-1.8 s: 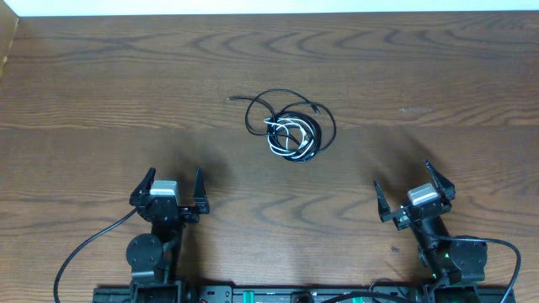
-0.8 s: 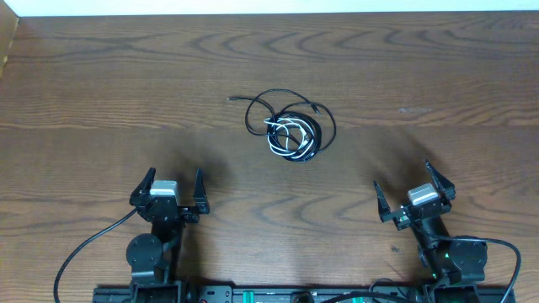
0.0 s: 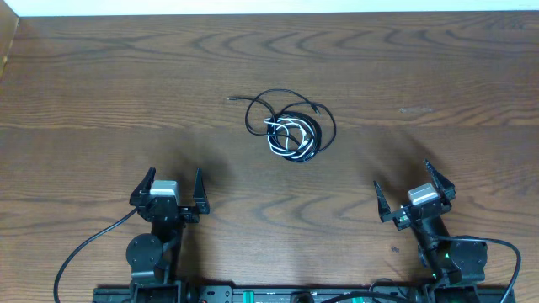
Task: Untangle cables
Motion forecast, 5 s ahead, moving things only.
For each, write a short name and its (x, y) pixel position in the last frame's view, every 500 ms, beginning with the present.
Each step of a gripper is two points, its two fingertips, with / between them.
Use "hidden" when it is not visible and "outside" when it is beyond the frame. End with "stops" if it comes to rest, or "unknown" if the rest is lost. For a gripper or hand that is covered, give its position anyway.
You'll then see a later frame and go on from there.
robot's left gripper: (157, 170)/(200, 172) (157, 170)/(200, 172) (157, 170)/(200, 172) (157, 170)/(200, 172) (157, 170)/(200, 172) (157, 170)/(200, 172) (157, 170)/(200, 172) (156, 170)/(200, 172) (157, 171)/(200, 172) (160, 173)/(202, 175) (153, 155)/(197, 157)

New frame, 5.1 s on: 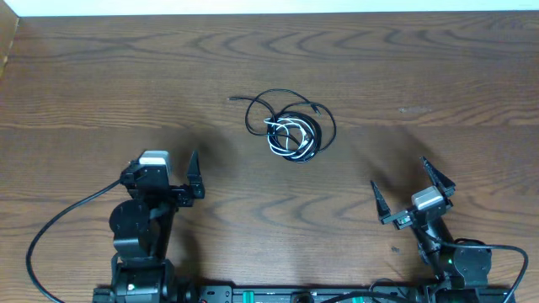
robot's left gripper: (151, 152)/(196, 154) (153, 150)/(197, 151) (161, 132)/(204, 137) (159, 113)/(204, 117) (173, 105)/(214, 110) (188, 118)/(225, 120) (193, 118)/(227, 118) (201, 123)/(234, 121) (199, 130)/(233, 128) (200, 131)/(232, 128) (227, 138)/(253, 132)
robot's right gripper: (373, 181)/(419, 159) (374, 177)/(420, 156) (371, 140)/(415, 115) (356, 108)/(393, 80) (354, 103)/(388, 78) (350, 110)/(381, 86) (340, 101)/(368, 93) (312, 110)/(340, 107) (298, 136)/(320, 136) (308, 142)/(324, 142) (319, 137)/(319, 137)

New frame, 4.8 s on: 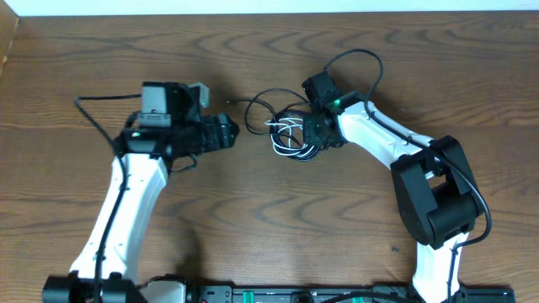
black cable: (292, 125) (298, 119) (300, 115) (303, 116) (307, 116) (309, 112) (306, 113) (301, 116) (290, 121) (275, 123) (267, 119)
white cable: (291, 137) (300, 128) (302, 124) (306, 128) (308, 127) (311, 122) (307, 125) (299, 131) (286, 137) (273, 138) (266, 132)
robot's left gripper: (212, 135)/(240, 130) (237, 130)/(262, 125) (248, 131)/(274, 125) (260, 132)/(287, 128) (260, 124)/(285, 119) (268, 119)/(298, 110) (291, 110)/(315, 105) (298, 106)/(300, 105) (256, 110)/(258, 110) (275, 114)/(276, 114) (268, 112)/(268, 112)
robot's right gripper: (316, 137)/(319, 137) (318, 134)/(318, 134) (316, 113)/(316, 113) (312, 110)/(312, 110) (313, 96)/(313, 96) (315, 91)/(315, 91) (315, 91)/(315, 91) (315, 91)/(315, 91) (357, 99)/(357, 99) (326, 99)/(342, 96) (310, 112)/(327, 96)

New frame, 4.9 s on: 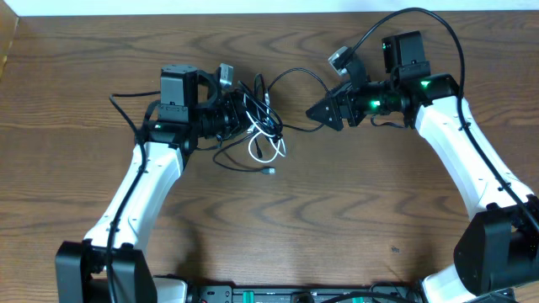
black cable: (266, 119) (269, 122) (269, 122) (269, 122) (276, 112) (289, 108) (295, 109) (296, 117) stops
robot's left gripper: (267, 111)/(268, 110) (268, 113)/(269, 112) (268, 115)/(269, 114) (269, 115)/(269, 114) (268, 115)/(269, 114) (269, 119)/(270, 118) (266, 123)/(267, 122) (263, 122)/(264, 121) stops
robot's right gripper: (309, 112)/(325, 98) (317, 109)/(335, 96) (332, 88)/(350, 70) (296, 137)/(303, 111) (300, 110)/(300, 110) (442, 48)/(442, 48) (478, 63)/(478, 63) (464, 84)/(484, 96) (420, 77)/(453, 94) (370, 54)/(407, 56) (349, 58)/(385, 57)

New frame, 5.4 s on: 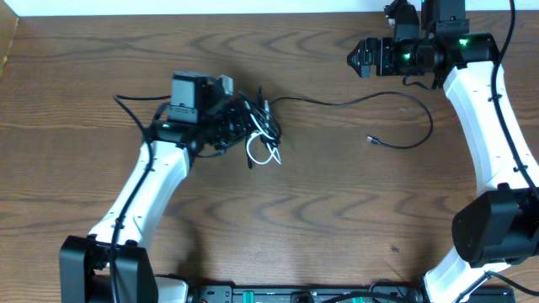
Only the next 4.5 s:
black cable: (296, 120) (297, 121) (297, 123) (298, 118) (298, 115) (297, 107) (302, 109) (308, 119) (315, 126) (326, 126)
white cable: (263, 136) (264, 142) (265, 148) (269, 138) (270, 132) (270, 125) (274, 121) (279, 124) (283, 129) (284, 122)
robot's left gripper: (261, 122)/(262, 121) (257, 132)/(258, 131) (264, 127)/(265, 126) (274, 110)/(274, 110) (276, 112)/(276, 111) (274, 111)/(275, 110) (269, 120)/(270, 120) (240, 148)/(241, 147) (207, 155)/(208, 154) (229, 132)/(230, 132)
robot's right gripper: (349, 59)/(385, 59) (348, 75)/(384, 73) (333, 76)/(364, 73) (287, 93)/(311, 79) (273, 97)/(292, 84) (267, 80)/(274, 77) (317, 92)/(317, 92) (342, 101)/(342, 101) (382, 107)/(382, 107) (357, 97)/(357, 97)

